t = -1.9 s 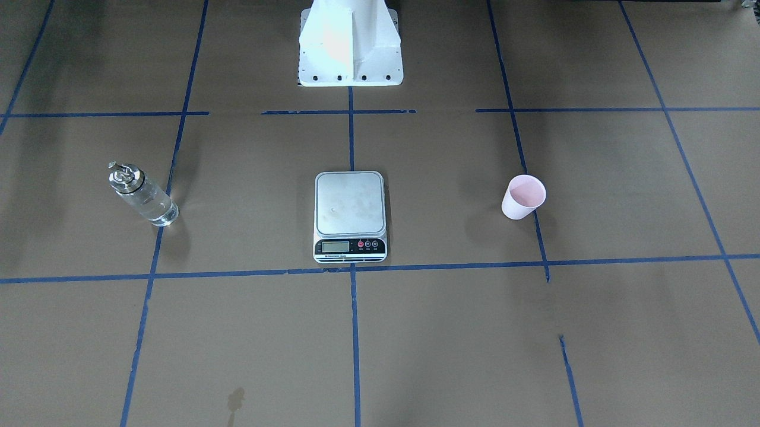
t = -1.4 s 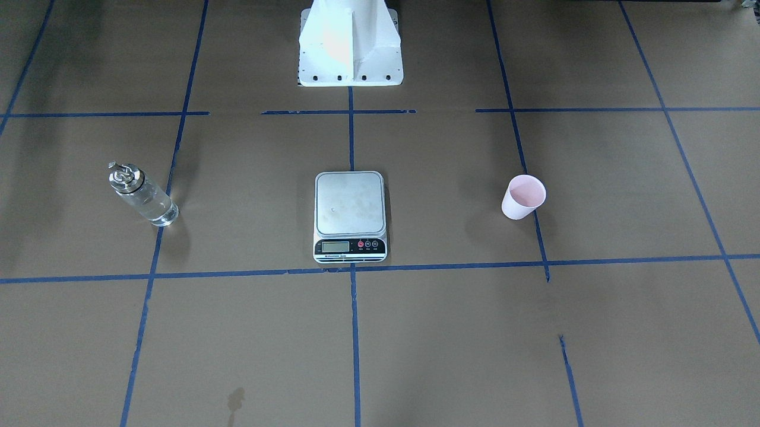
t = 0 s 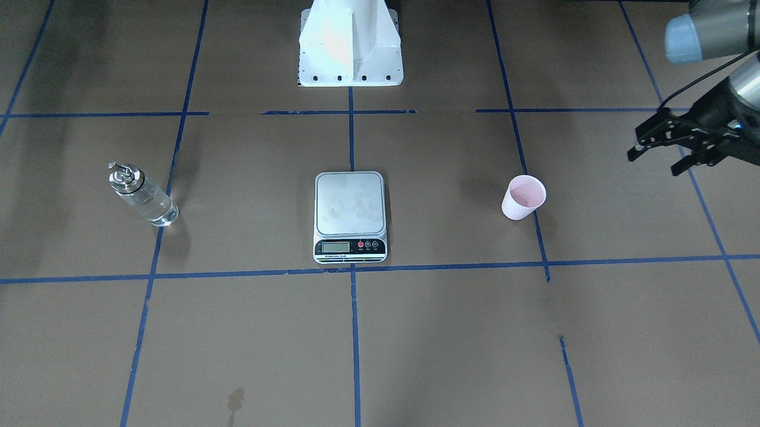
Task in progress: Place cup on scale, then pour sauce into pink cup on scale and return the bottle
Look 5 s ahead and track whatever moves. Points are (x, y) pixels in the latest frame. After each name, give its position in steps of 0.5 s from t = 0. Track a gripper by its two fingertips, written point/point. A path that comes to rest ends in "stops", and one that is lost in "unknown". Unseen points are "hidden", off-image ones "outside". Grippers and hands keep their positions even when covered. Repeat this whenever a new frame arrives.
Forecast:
pink cup: (522, 197) (522, 197) (522, 197) (522, 197) (522, 197) (522, 197) (522, 198) (500, 194) (451, 187) (402, 179) (381, 184)
robot's left gripper: (672, 172)/(631, 158) (566, 179)/(526, 168) (566, 189)/(525, 182) (565, 199)/(527, 195) (561, 203)/(531, 199) (554, 202)/(534, 199) (545, 200)/(538, 199) (532, 181)/(531, 181) (489, 171)/(488, 170) (422, 174)/(421, 173) (388, 186)/(386, 186)

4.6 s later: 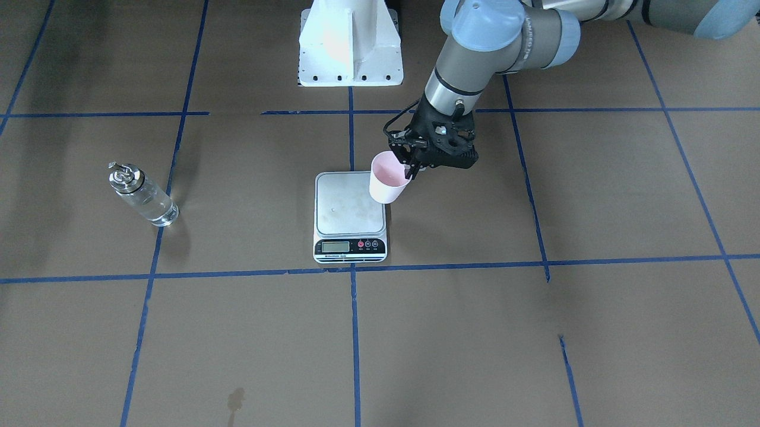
pink cup: (389, 177) (378, 186) (366, 195) (354, 204) (353, 200) (353, 196) stops
robot's left gripper: (411, 176)/(410, 176) (385, 189)/(384, 189) (373, 201)/(372, 201) (373, 199)/(372, 199) (371, 193)/(369, 193) (369, 190)/(367, 190) (384, 186)/(354, 184) (417, 155)/(376, 148) (468, 145)/(426, 136) (482, 147)/(438, 138) (484, 149)/(439, 141)
robot's right gripper: outside outside outside outside outside outside outside outside (12, 169)/outside (100, 153)/(62, 175) (157, 152)/(120, 171)

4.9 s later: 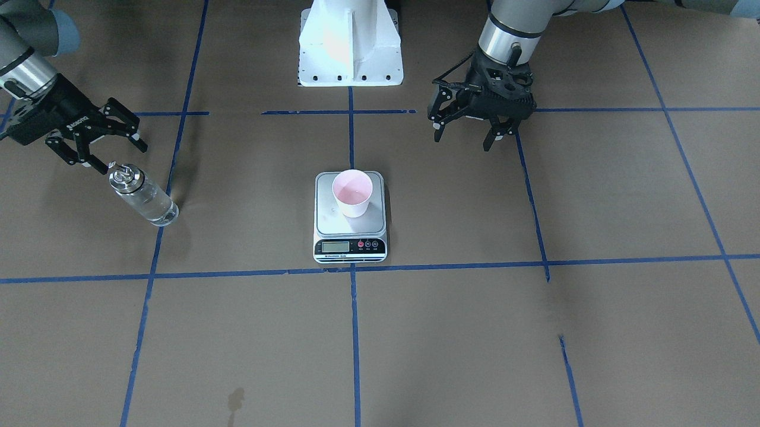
robot's right gripper: (146, 151)/(109, 171) (180, 159)/(142, 174) (166, 170)/(126, 181) (166, 175)/(124, 183) (166, 178)/(122, 186) (181, 181)/(137, 189) (186, 184)/(142, 192) (180, 184)/(136, 193) (174, 190)/(129, 197) (177, 196)/(133, 203) (177, 205)/(133, 211)

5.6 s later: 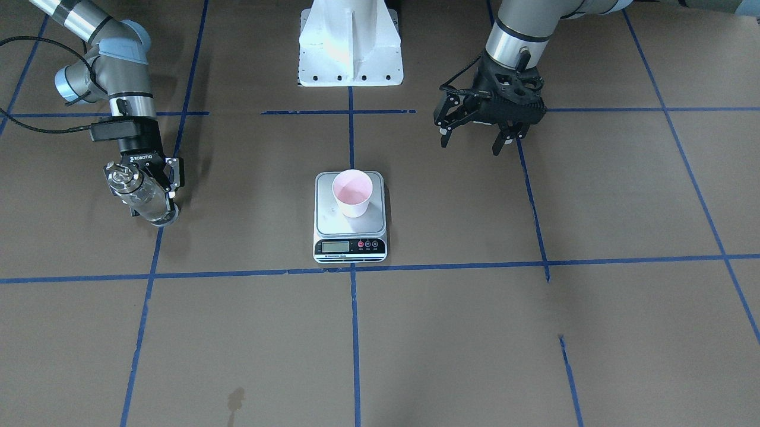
clear bottle with metal spout: (142, 196) (162, 196) (181, 197) (222, 190) (258, 180) (270, 171) (272, 173) (273, 177) (273, 180) stops
robot's left gripper: (493, 153)/(445, 145) (493, 152)/(446, 144) (505, 155)/(456, 147) (527, 160)/(477, 151) stops
robot's right gripper: (171, 212)/(139, 216) (170, 212)/(138, 216) (192, 219)/(157, 221) (240, 214)/(204, 211) (273, 196)/(241, 190) (273, 188)/(244, 181) (267, 189)/(241, 181) (266, 190)/(243, 182) (264, 194)/(244, 186) (264, 193)/(248, 184) (267, 196)/(253, 187)

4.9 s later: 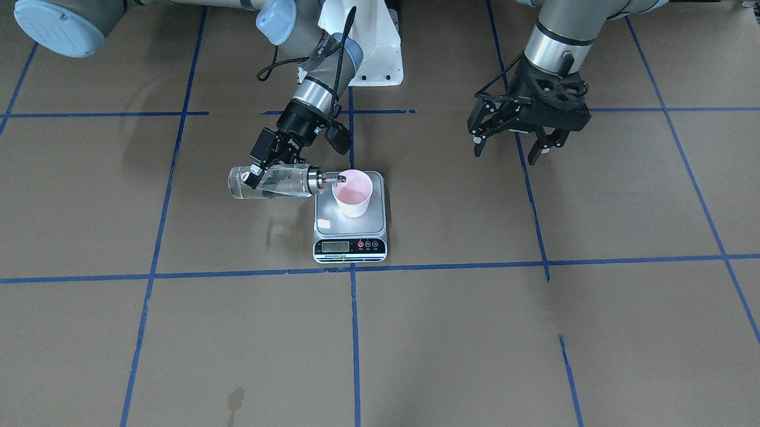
clear bottle with metal spout: (279, 181) (279, 183) (276, 179) (272, 175) (269, 172) (265, 169) (262, 167) (264, 165) (272, 161) (263, 165) (241, 173)
robot's right gripper: (267, 196)/(253, 187) (264, 195)/(251, 186) (255, 191)/(245, 181) (250, 184)/(243, 174) (248, 183)/(242, 172) (239, 180)/(234, 169) (238, 179)/(233, 167) (241, 173)/(231, 159) (252, 176)/(237, 162) (265, 174)/(239, 163) (268, 181)/(233, 174)

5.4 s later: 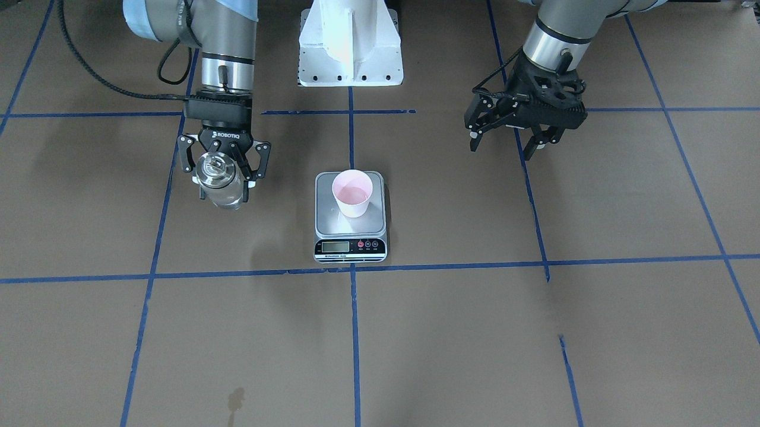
clear bottle with metal spout: (221, 180) (184, 190) (146, 201) (138, 200) (155, 191) (160, 189) (160, 193) (159, 195) stops
robot's left gripper: (523, 157)/(475, 148) (524, 158)/(475, 149) (521, 155)/(473, 146) (520, 150)/(471, 141) (522, 144)/(472, 135) stops
robot's right gripper: (247, 198)/(210, 196) (203, 208)/(168, 206) (165, 221)/(133, 218) (165, 222)/(134, 219) (186, 210)/(155, 208) (187, 211)/(156, 209) (185, 214)/(155, 211) (182, 217)/(152, 213) (181, 218)/(151, 214) (179, 219)/(148, 215) (187, 214)/(144, 209)

